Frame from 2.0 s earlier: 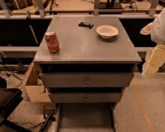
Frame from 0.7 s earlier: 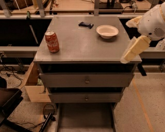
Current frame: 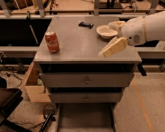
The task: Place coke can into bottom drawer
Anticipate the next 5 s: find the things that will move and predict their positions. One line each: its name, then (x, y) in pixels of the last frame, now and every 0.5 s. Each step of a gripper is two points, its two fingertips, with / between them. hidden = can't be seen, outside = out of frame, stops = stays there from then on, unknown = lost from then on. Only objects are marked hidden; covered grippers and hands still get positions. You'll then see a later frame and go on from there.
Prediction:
robot gripper: (100, 55)/(109, 25) (93, 54)/(103, 25) (85, 50)/(96, 22) (75, 43)/(87, 16) (67, 39)/(78, 15) (61, 40)/(71, 18) (55, 45)/(65, 25) (50, 45)/(61, 28) (47, 42)/(56, 29) (45, 39)/(51, 30) (43, 38)/(49, 30)

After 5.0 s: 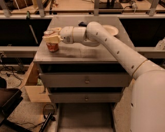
red coke can: (51, 42) (50, 38) (49, 36) (49, 51) (63, 76) (75, 93) (87, 110) (86, 110) (87, 112) (89, 116) (90, 117)
robot gripper: (43, 38)/(49, 30) (42, 34)/(48, 26) (39, 33)/(46, 22) (37, 50)/(45, 36) (53, 76)/(59, 63) (66, 92)/(73, 81) (80, 107)/(86, 98) (80, 108)/(86, 99) (80, 109)/(86, 102) (84, 115)/(88, 107) (85, 116)/(89, 108)

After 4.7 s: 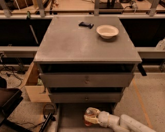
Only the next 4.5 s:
red coke can: (89, 118) (90, 117) (90, 116) (89, 116) (89, 115) (90, 115) (90, 117) (88, 120) stops
robot gripper: (84, 116)/(88, 109) (86, 116)/(89, 108) (86, 116)/(88, 108) (85, 117)/(87, 109) (85, 117)/(86, 109) (86, 118)/(87, 109) (87, 121)/(88, 112) (85, 124)/(86, 115) (84, 125)/(85, 115) (84, 125)/(84, 115)

